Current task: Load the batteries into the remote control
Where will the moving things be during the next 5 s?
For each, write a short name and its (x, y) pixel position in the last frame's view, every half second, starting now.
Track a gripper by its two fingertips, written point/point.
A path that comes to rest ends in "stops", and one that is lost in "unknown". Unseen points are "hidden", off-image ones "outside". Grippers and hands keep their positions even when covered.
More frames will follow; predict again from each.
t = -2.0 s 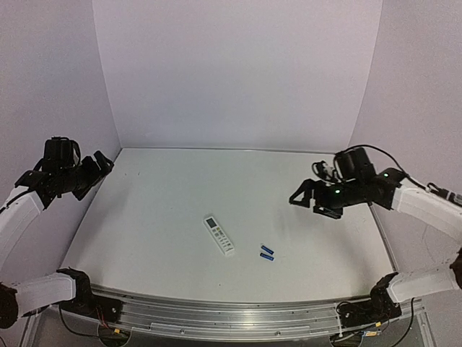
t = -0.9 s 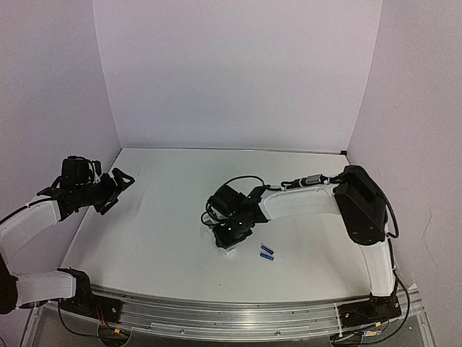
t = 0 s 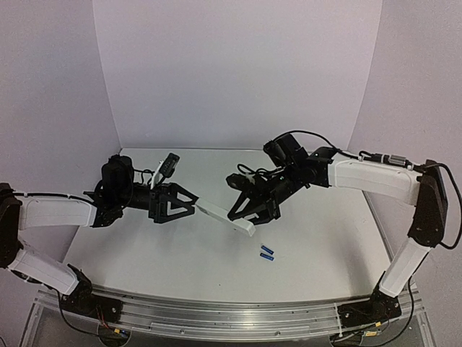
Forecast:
white remote control: (225, 217) (222, 216) (215, 214) (216, 205) (210, 228) (215, 240) (216, 241) (213, 238) (212, 237) (212, 240) (219, 250)
white battery cover: (241, 228) (238, 226) (235, 220) (237, 205) (227, 226) (231, 238) (234, 240) (236, 238) (239, 236) (250, 236) (291, 243)
robot's left gripper: (198, 199)/(193, 210) (203, 202)/(193, 221) (199, 210)/(195, 215) (198, 209)/(196, 212) (195, 233)/(195, 232) (202, 246)/(203, 243) (203, 245)/(203, 243) (200, 240)/(201, 239) (197, 239)/(198, 238) (195, 243)/(197, 242) (205, 251)/(207, 250)
robot's right gripper: (231, 218)/(234, 225) (227, 215)/(230, 224) (223, 211)/(226, 221) (236, 182)/(243, 205) (254, 209)/(270, 215) (245, 254)/(254, 233) (232, 243)/(251, 234) (231, 237)/(241, 237) (236, 234)/(243, 234) (251, 235)/(252, 235) (296, 240)/(296, 240)

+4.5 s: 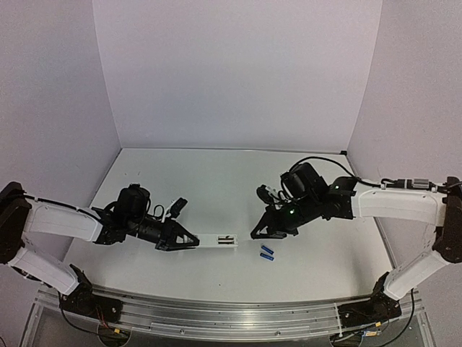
white remote control: (212, 241) (219, 250) stops
white battery cover: (251, 236) (294, 243) (293, 248) stops
blue battery: (267, 249) (267, 249) (267, 249) (267, 249) (267, 249) (267, 249) (267, 249) (267, 249) (268, 249) (268, 249) (253, 245)
robot's left gripper: (196, 244)/(197, 243) (205, 251)/(208, 249) (197, 256)/(210, 250) (174, 245)/(200, 240) (161, 201)/(185, 194) (157, 193)/(182, 185) (160, 198)/(185, 193) (164, 203)/(189, 198) (166, 206)/(191, 201) (166, 213)/(191, 208) (173, 237)/(191, 232)
robot's right gripper: (254, 234)/(254, 234) (296, 241)/(297, 241) (298, 247)/(303, 251) (301, 245)/(316, 254) (297, 232)/(316, 236) (271, 242)/(287, 237) (271, 252)/(281, 246) (271, 253)/(279, 248) (269, 254)/(275, 250) (271, 250)/(271, 250) (260, 248)/(260, 247)

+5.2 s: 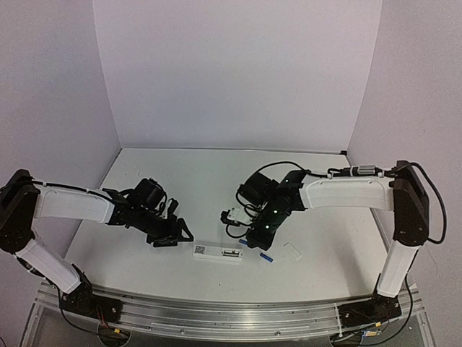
blue battery: (245, 243) (240, 250) (236, 252) (234, 253) (232, 253) stops
robot's left gripper: (177, 243)/(192, 238) (186, 246)/(197, 242) (186, 250)/(195, 246) (190, 250)/(196, 247) stops
robot's right gripper: (251, 244)/(251, 244) (246, 250)/(246, 249) (243, 249)/(243, 248) (241, 250)/(241, 249) (240, 251)/(240, 250) (240, 251)/(240, 250) (239, 251)/(239, 250) (237, 251)/(237, 251) (237, 253)/(238, 250) (235, 255)/(236, 248) (234, 256)/(236, 246)

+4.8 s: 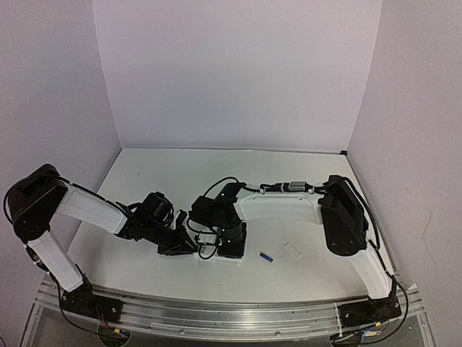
robot's right gripper: (234, 256)/(236, 248) (231, 251)/(233, 241) (240, 246)/(247, 238) (241, 245)/(250, 244) (238, 248)/(244, 248) stops

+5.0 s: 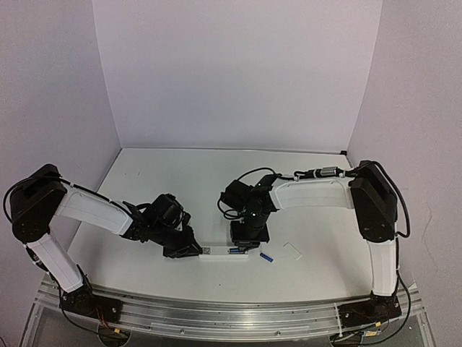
robot's left gripper: (198, 253)/(201, 252) (198, 253)/(201, 252) (197, 253)/(200, 252) (196, 253)/(199, 252) (190, 251)/(198, 249) (172, 233)/(198, 224) (155, 227)/(182, 218) (149, 225)/(176, 217) (151, 229)/(178, 221) (160, 238)/(188, 231) (168, 239)/(196, 233)
robot's right gripper: (240, 250)/(244, 251) (241, 251)/(244, 251) (241, 249)/(244, 249) (237, 245)/(242, 244) (239, 222)/(255, 218) (273, 241)/(292, 234) (288, 254)/(309, 245) (292, 253)/(315, 244) (288, 257)/(311, 247) (271, 250)/(293, 241) (260, 250)/(271, 243)

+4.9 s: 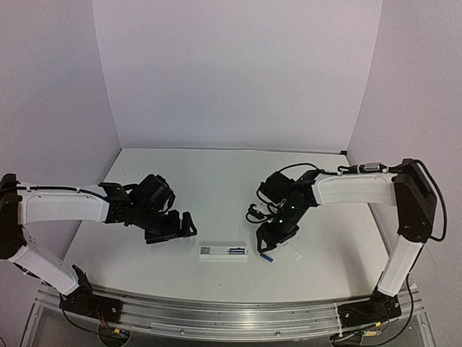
blue battery: (266, 257) (266, 257) (266, 257) (266, 257) (254, 252) (238, 247) (232, 249) (232, 251) (233, 253) stops
robot's left gripper: (168, 238)/(195, 232) (171, 247)/(197, 240) (176, 247)/(198, 239) (181, 251)/(200, 245) (188, 253)/(203, 248) (194, 253)/(205, 250) (195, 253)/(206, 249) stops
robot's right gripper: (260, 250)/(272, 242) (262, 254)/(269, 249) (260, 257)/(265, 253) (262, 255)/(263, 255) (254, 244)/(255, 243) (232, 245)/(232, 244) (225, 246)/(225, 245) (224, 248)/(224, 247) (226, 250)/(226, 250) (227, 252)/(227, 251) (232, 254)/(232, 253)

